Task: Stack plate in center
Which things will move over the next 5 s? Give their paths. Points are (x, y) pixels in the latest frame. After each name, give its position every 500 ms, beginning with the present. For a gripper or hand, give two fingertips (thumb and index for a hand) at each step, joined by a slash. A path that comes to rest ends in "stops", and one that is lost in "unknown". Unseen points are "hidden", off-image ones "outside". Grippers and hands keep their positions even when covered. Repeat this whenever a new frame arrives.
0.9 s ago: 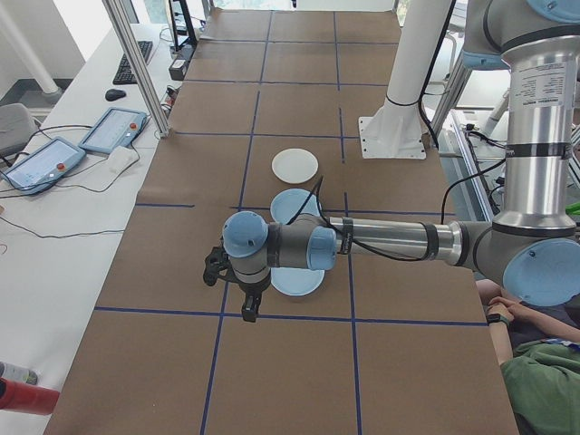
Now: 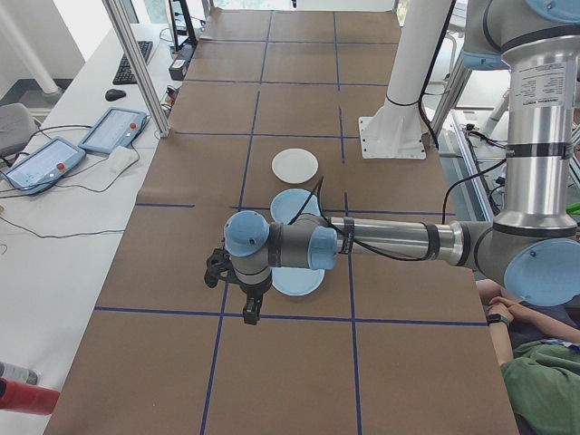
light blue plate: (297, 270) (297, 270) (297, 270) (297, 270) (297, 270) (296, 268) (285, 253) (282, 235) (293, 211) stops
robot gripper: (246, 323)/(254, 324) (252, 315)/(259, 317) (266, 315)/(273, 316) (281, 315)/(287, 316) (284, 311)/(289, 312) (285, 306)/(290, 306) (275, 293)/(281, 294) (271, 275)/(277, 276) (282, 243)/(287, 243) (288, 235)/(293, 235) (291, 230)/(296, 230)

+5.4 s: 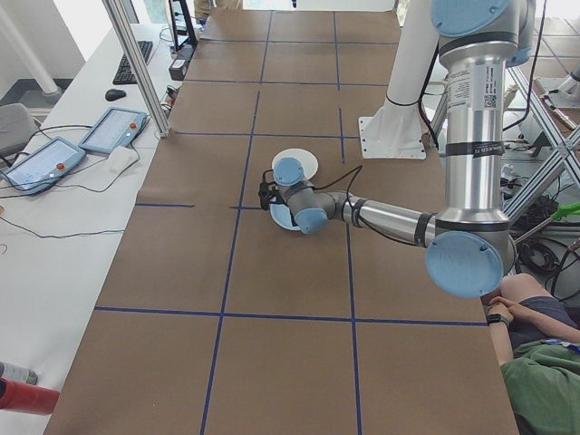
cream white plate: (295, 166) (295, 166) (295, 166) (295, 165) (297, 164) (298, 169) (297, 182) (296, 195) (295, 201) (295, 205) (295, 207)
robot gripper: (292, 226)/(297, 226) (295, 210)/(301, 210) (299, 195)/(304, 195) (301, 184)/(306, 184) (301, 183)/(306, 183) (299, 189)/(303, 189) (294, 206)/(298, 206) (289, 223)/(293, 223) (278, 240)/(284, 241) (267, 258)/(273, 259) (248, 290)/(255, 291)
left-side person's left hand: outside outside outside outside outside (55, 89)/(51, 97) (60, 98)/(56, 106) (65, 107)/(61, 115) (61, 108)/(59, 117) (54, 108)/(54, 116) (47, 94)/(51, 103)
left-side person's right hand: outside outside outside outside outside (70, 63)/(83, 63) outside outside outside outside (32, 40)/(35, 34)

